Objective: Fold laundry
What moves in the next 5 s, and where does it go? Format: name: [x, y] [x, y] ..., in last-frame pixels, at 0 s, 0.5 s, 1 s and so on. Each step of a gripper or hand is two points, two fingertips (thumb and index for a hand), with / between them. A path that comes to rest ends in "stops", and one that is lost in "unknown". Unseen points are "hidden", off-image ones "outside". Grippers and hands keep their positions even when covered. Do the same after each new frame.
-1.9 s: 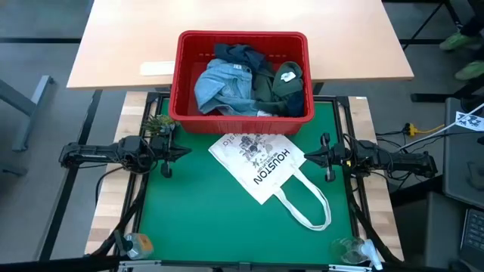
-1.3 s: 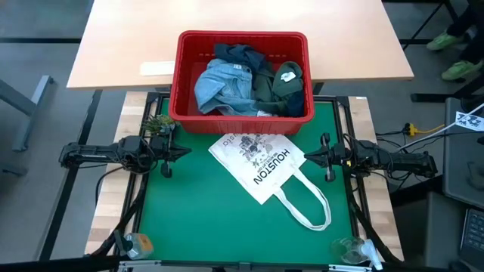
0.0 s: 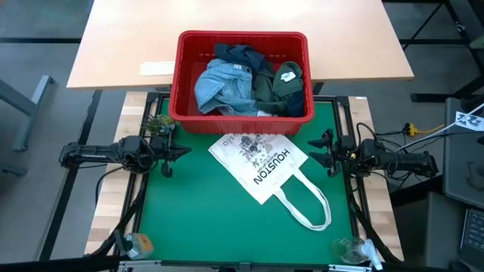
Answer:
light blue jeans: [225, 89] [225, 89] [225, 89] [225, 89] [225, 89] [225, 89] [225, 89] [225, 89] [225, 88] [226, 82] [229, 73]
dark navy garment: [240, 57] [240, 57] [240, 57] [240, 57] [240, 57] [240, 57] [240, 57] [240, 57] [237, 52] [241, 47] [247, 43]
human hand: outside outside outside outside [260, 266]/[270, 249] [254, 253]/[271, 227] [256, 245]/[274, 220] [257, 242]/[273, 219] [254, 246]/[268, 223] [255, 251]/[267, 230] [259, 257]/[270, 238]
robot's left gripper: [192, 150]/[192, 150] [192, 150]/[192, 150] [192, 150]/[192, 150] [192, 151]/[192, 151] [192, 151]/[192, 151] [192, 151]/[192, 151] [192, 151]/[192, 151] [192, 151]/[192, 151] [192, 150]/[192, 150] [184, 142]/[184, 142] [176, 134]/[175, 140]
robot's right gripper: [309, 153]/[307, 143] [318, 146]/[316, 134] [304, 140]/[303, 126] [257, 106]/[263, 94] [236, 77]/[244, 68] [241, 77]/[249, 69] [244, 79]/[252, 71] [246, 77]/[252, 71] [244, 75]/[244, 74] [239, 46]/[239, 45] [236, 27]/[236, 26]

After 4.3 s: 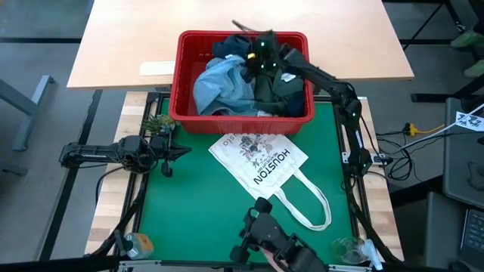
light blue jeans: [225, 88] [228, 75] [231, 71] [231, 70] [231, 70] [231, 70] [234, 70] [244, 77] [248, 96] [246, 108] [245, 111]
dark navy garment: [236, 50] [247, 44] [247, 41] [247, 41] [247, 41] [247, 41] [255, 45] hidden [248, 69] stops
human hand: [252, 248]/[265, 225] [259, 255]/[269, 236] [258, 260]/[270, 241] [258, 262]/[271, 243] [257, 263]/[271, 244] [257, 263]/[271, 244] outside outside outside outside outside
robot's left gripper: [192, 150]/[192, 150] [177, 136]/[177, 139] [175, 127]/[175, 135] [198, 116]/[202, 124] [212, 110]/[217, 117] [212, 101]/[218, 106] [209, 93]/[210, 93] [201, 94]/[201, 94] [205, 120]/[205, 120] [209, 133]/[209, 133] [210, 134]/[210, 135]
robot's right gripper: [241, 62]/[241, 62] [237, 32]/[237, 32] [236, 24]/[236, 24] [236, 25]/[236, 24] [236, 24]/[236, 24] [236, 24]/[236, 24] [241, 26]/[241, 26] [272, 37]/[272, 37] [294, 72]/[294, 72] [283, 94]/[283, 93] [279, 97]/[281, 92]

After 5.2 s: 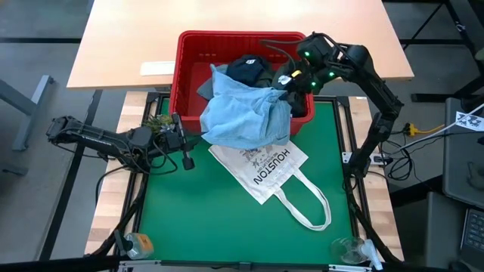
light blue jeans: [245, 111] [246, 111] [246, 114] [246, 118] [246, 118] [246, 118] [246, 118] [246, 118] [246, 118] [247, 117] [253, 120]
robot's left gripper: [210, 134]/[210, 135] [210, 134]/[210, 135] [210, 134]/[210, 135] [210, 134]/[210, 135] [210, 134]/[210, 135] [210, 134]/[210, 135] [210, 134]/[210, 135] [210, 134]/[210, 135] [210, 134]/[210, 135] [208, 132]/[208, 133] [220, 151]/[220, 151]
robot's right gripper: [281, 98]/[283, 91] [288, 91]/[292, 83] [299, 88]/[303, 80] [319, 117]/[320, 109] [301, 140]/[302, 137] [288, 160]/[289, 155] [273, 175]/[275, 168] [264, 175]/[265, 168] [262, 166]/[264, 161] [272, 160]/[272, 160] [297, 153]/[297, 153]

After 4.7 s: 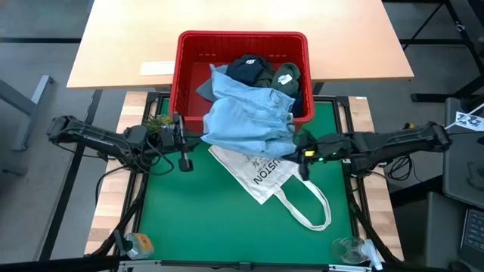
light blue jeans: [247, 116] [256, 122] [261, 126] [264, 129] [265, 130] [265, 130] [265, 129] [265, 129] [264, 128] [266, 128] [268, 131]
white printed tote bag: [263, 168] [266, 169] [270, 171] stops
dark navy garment: [247, 70] [245, 72] [243, 75] [242, 76] [242, 76] [242, 76] [242, 76] [242, 76] [242, 76] [241, 79] [240, 81]
robot's left gripper: [210, 137]/[210, 138] [227, 160]/[227, 161] [237, 167]/[237, 167] [236, 175]/[236, 176] [234, 175]/[234, 178] [233, 146]/[236, 152] [230, 121]/[234, 124] [227, 123]/[230, 126] [227, 120]/[228, 120] [226, 115]/[226, 115] [211, 114]/[211, 114]
robot's right gripper: [283, 156]/[283, 155] [304, 157]/[304, 157] [316, 154]/[316, 153] [320, 160]/[320, 160] [319, 163]/[319, 163] [322, 160]/[322, 160] [322, 160]/[322, 160] [322, 161]/[322, 160] [322, 159]/[322, 159] [324, 155]/[325, 154] [328, 153]/[328, 153]

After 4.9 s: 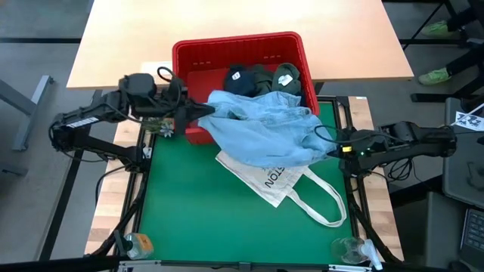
light blue jeans: [268, 130] [267, 134] [267, 139] stops
robot's left gripper: [214, 111]/[214, 111] [206, 142]/[206, 142] [222, 176]/[222, 176] [234, 188]/[234, 188] [237, 177]/[239, 183] [238, 151]/[241, 156] [236, 145]/[240, 149] [223, 132]/[226, 136] [217, 127]/[221, 131] stops
robot's right gripper: [327, 154]/[327, 153] [327, 152]/[327, 152] [333, 157]/[334, 156] stops

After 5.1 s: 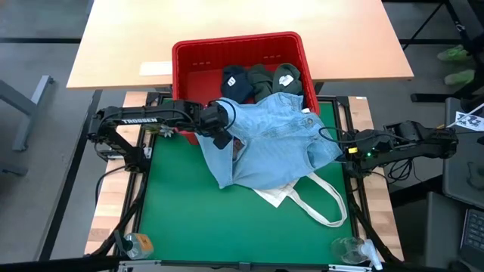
light blue jeans: [265, 141] [262, 141] [259, 147] [258, 153] stops
robot's left gripper: [219, 128]/[220, 128] [210, 138]/[210, 138] [187, 174]/[187, 174] [163, 206]/[163, 206] [178, 211]/[178, 211] [191, 200]/[196, 207] [175, 191]/[179, 198] [203, 198]/[205, 204] [210, 191]/[212, 197] [211, 193]/[214, 203] [214, 192]/[215, 193]

